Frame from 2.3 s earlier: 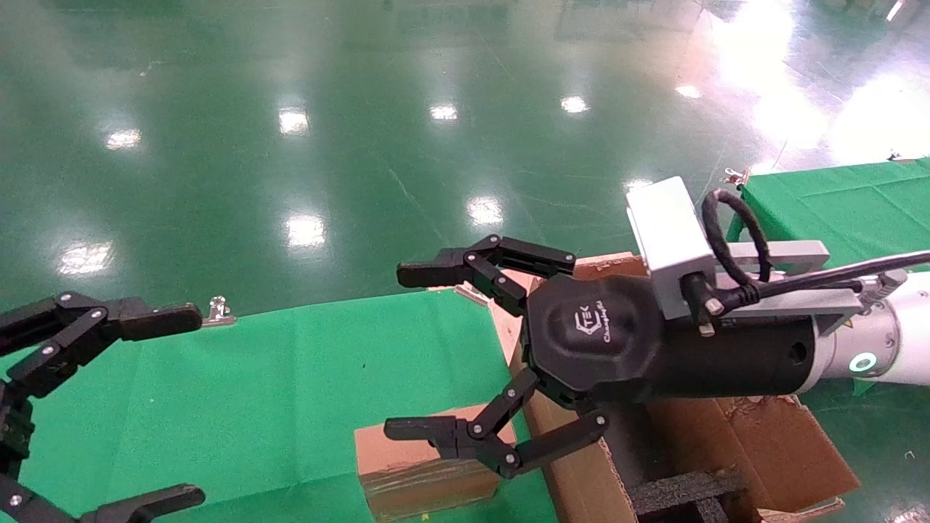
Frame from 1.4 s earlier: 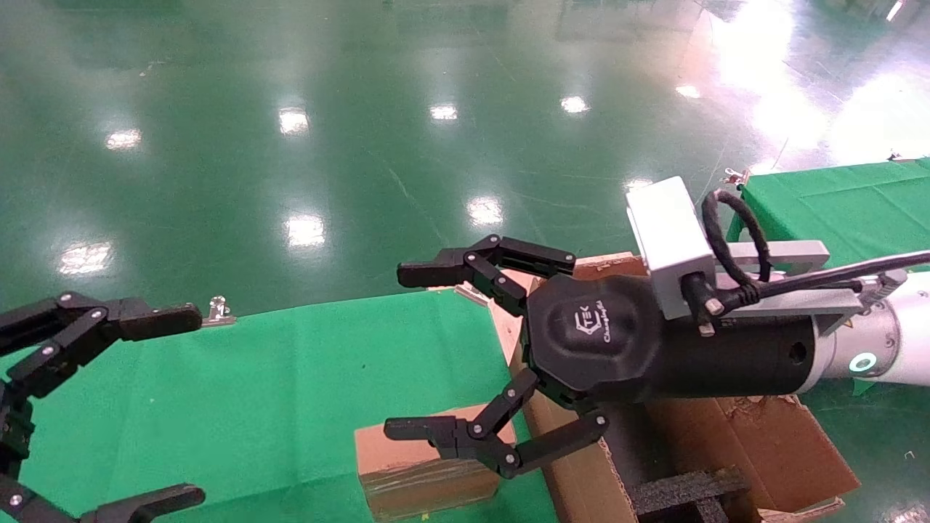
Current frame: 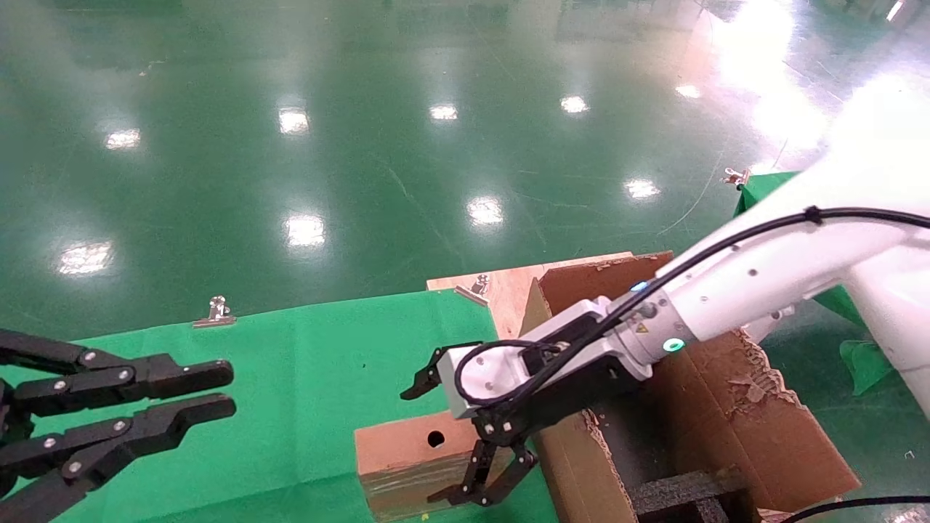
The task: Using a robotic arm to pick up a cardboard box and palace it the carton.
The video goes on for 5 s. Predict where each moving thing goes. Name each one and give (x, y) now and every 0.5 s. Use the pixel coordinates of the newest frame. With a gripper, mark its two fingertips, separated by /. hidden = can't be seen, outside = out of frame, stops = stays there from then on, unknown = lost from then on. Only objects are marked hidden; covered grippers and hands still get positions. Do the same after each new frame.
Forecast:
small brown cardboard box: (433, 462) (433, 462) (433, 462) (433, 462) (432, 452) (419, 333) (430, 208) (528, 204) (671, 250) (738, 305) (753, 330)
robot's left gripper: (161, 421)/(160, 384) (163, 406)/(163, 397) (163, 406)/(163, 398) (161, 420)/(160, 384) (149, 456)/(147, 358) (130, 486)/(129, 341) (124, 494)/(124, 337) stops
robot's right gripper: (431, 481)/(409, 400) (460, 469)/(432, 402) (458, 463)/(429, 399) (452, 461)/(428, 406) (442, 450)/(429, 419) (426, 352)/(420, 333) (449, 190)/(446, 172) (531, 169)/(529, 152) (680, 234)/(680, 219) (764, 305)/(764, 291) (766, 317)/(768, 305)

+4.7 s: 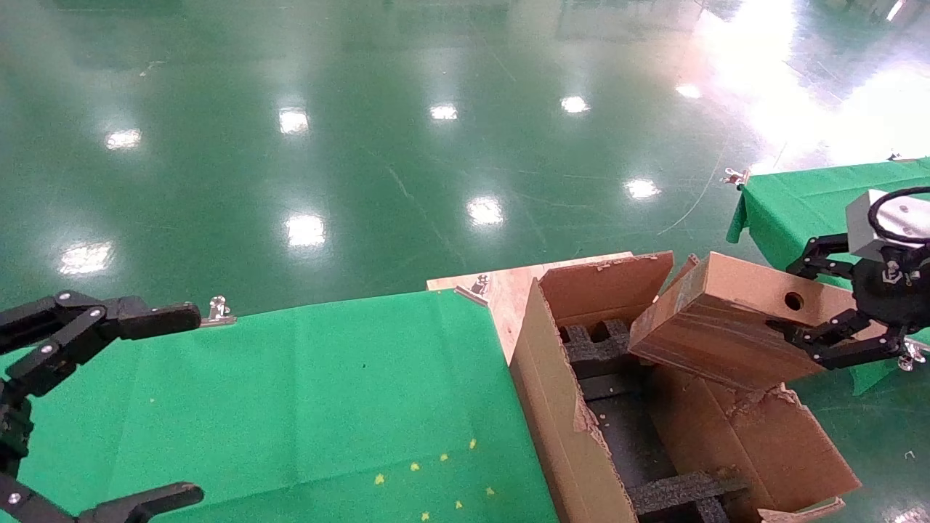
small brown cardboard box: (750, 321) (756, 336) (753, 359) (747, 375) (731, 391) (713, 401) (705, 411) (701, 410) (698, 408) (691, 410) (674, 421)
robot's right gripper: (769, 313)/(770, 300) (764, 325)/(767, 315) (760, 342)/(768, 337) (753, 356)/(763, 353) (734, 373)/(743, 370) (714, 387)/(723, 384) (705, 404)/(714, 401) (696, 411)/(704, 408) (692, 407)/(705, 402) (689, 390)/(718, 379) (657, 308)/(700, 290)

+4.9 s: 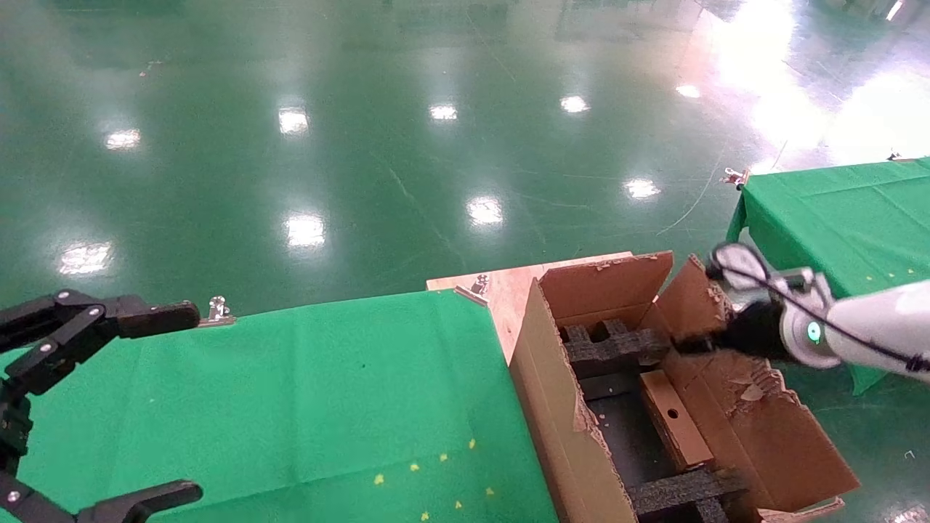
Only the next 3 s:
robot's right gripper: (669, 332)/(710, 315) (612, 208)/(661, 184) (599, 174)/(649, 151) (566, 208)/(612, 181) (495, 264)/(533, 229) (430, 317)/(459, 264) (396, 370)/(411, 280)

